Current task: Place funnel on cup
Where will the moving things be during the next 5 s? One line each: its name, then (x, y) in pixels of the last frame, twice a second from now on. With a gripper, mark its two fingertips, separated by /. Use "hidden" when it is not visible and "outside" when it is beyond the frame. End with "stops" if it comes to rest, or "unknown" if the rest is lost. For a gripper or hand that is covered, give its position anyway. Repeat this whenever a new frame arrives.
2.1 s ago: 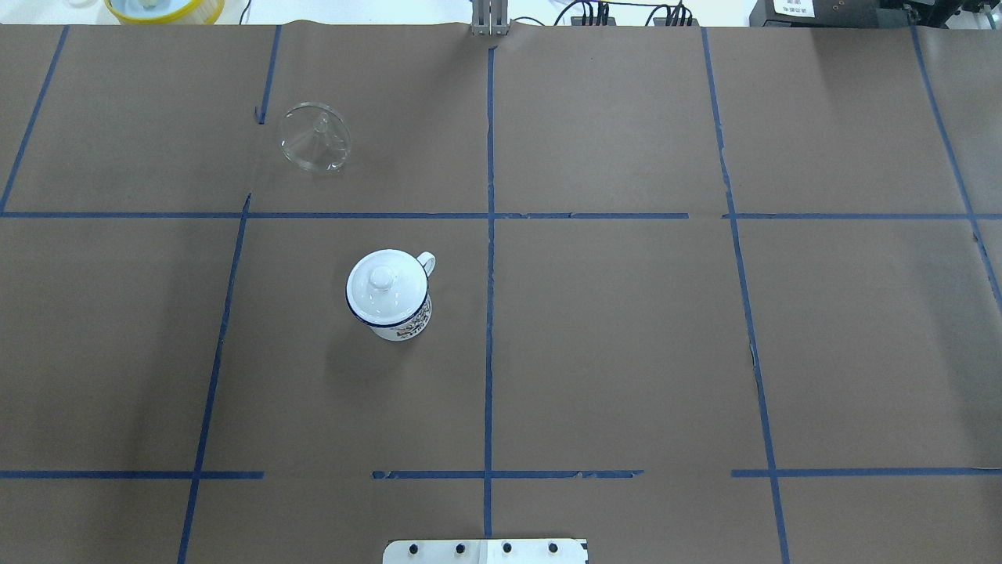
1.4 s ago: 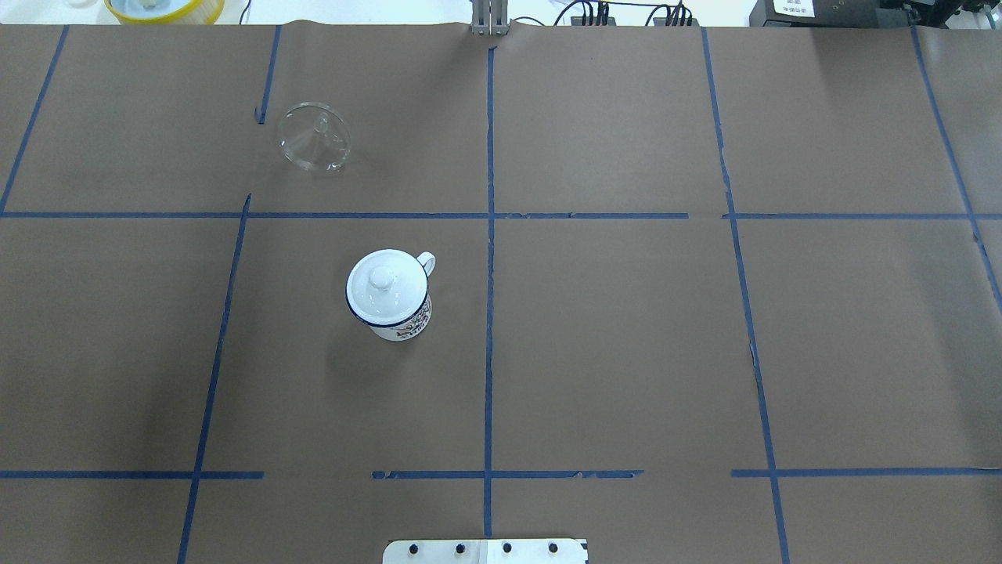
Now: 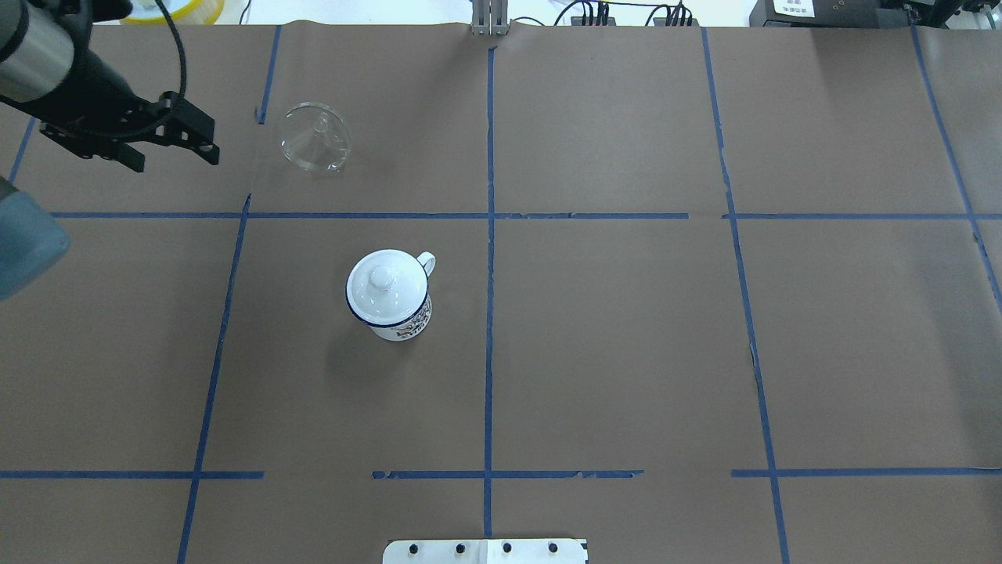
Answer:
white round lid with knob: (387, 287) (387, 287) (387, 287) (387, 287) (387, 287) (387, 287) (365, 269) (342, 252) (290, 265) (280, 294) (277, 303)
robot's left gripper: (148, 166)/(216, 161) (237, 205)/(305, 200) (315, 249)/(383, 240) (351, 269)/(410, 261) (365, 280)/(408, 274) (372, 282)/(399, 279) (369, 281)/(394, 278) (325, 247)/(353, 243) (252, 259)/(278, 257) (268, 291)/(291, 288) (254, 302)/(276, 299)

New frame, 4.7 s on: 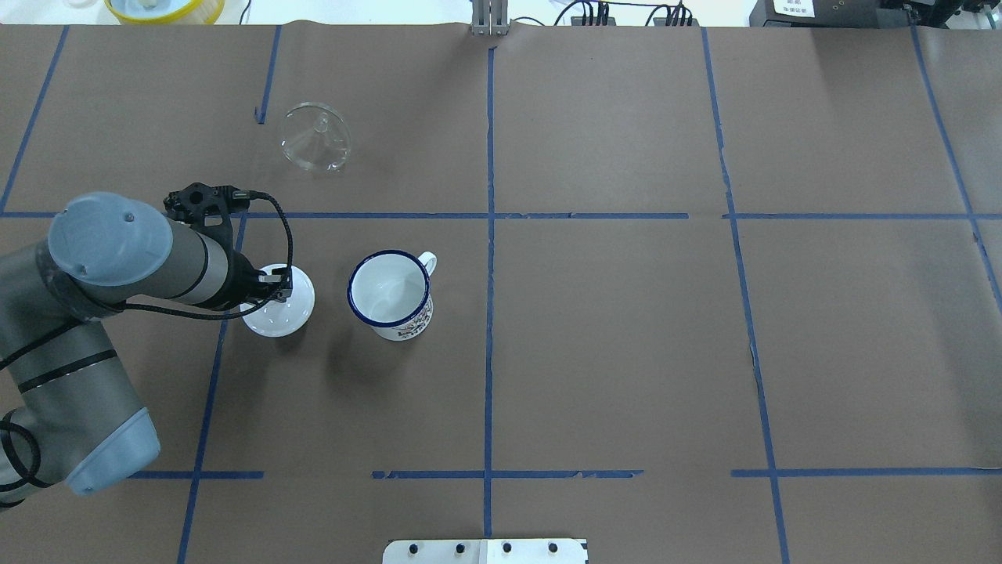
clear glass funnel: (315, 138) (315, 138) (315, 138) (315, 138) (315, 138) (315, 138) (315, 136) (315, 131) (315, 127) (308, 134) (288, 161)
robot's left gripper: (261, 297)/(284, 295) (253, 302)/(277, 300) (235, 292)/(294, 285) (264, 230)/(321, 205) (309, 189)/(349, 145) (315, 151)/(340, 100) (306, 141)/(328, 92) (311, 140)/(331, 96) (329, 115)/(333, 108) (322, 83)/(323, 80) (286, 102)/(289, 100)

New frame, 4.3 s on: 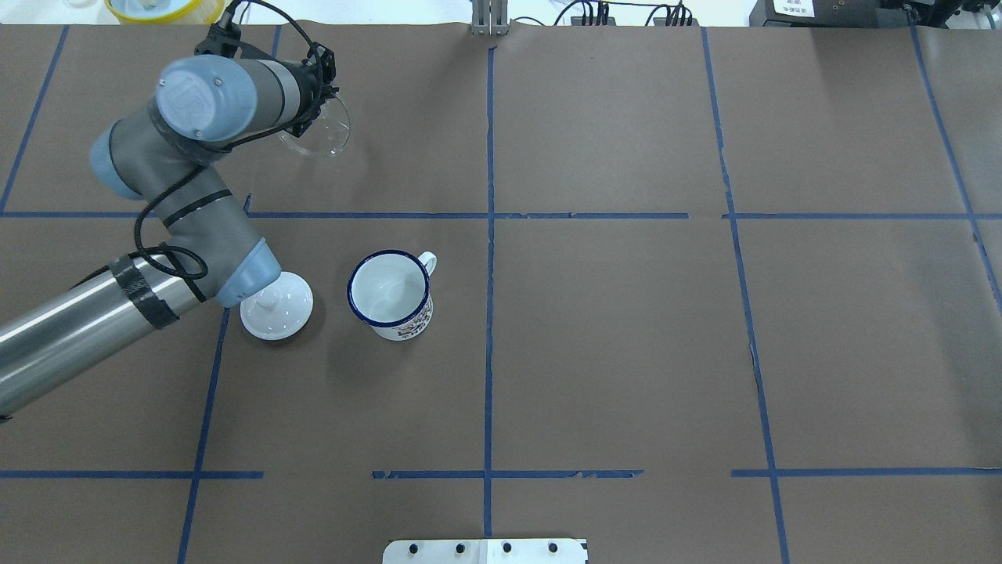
clear glass funnel: (315, 124) (295, 151) (276, 179) (296, 214) (357, 257) (385, 282) stops
robot's left gripper: (331, 92)/(332, 89) (299, 85)/(301, 82) (279, 137)/(282, 135) (361, 215)/(364, 214) (411, 258)/(415, 257) (427, 274)/(430, 273) (407, 279)/(435, 275) (379, 275)/(446, 264) (317, 240)/(391, 229) (155, 165)/(226, 168) outside

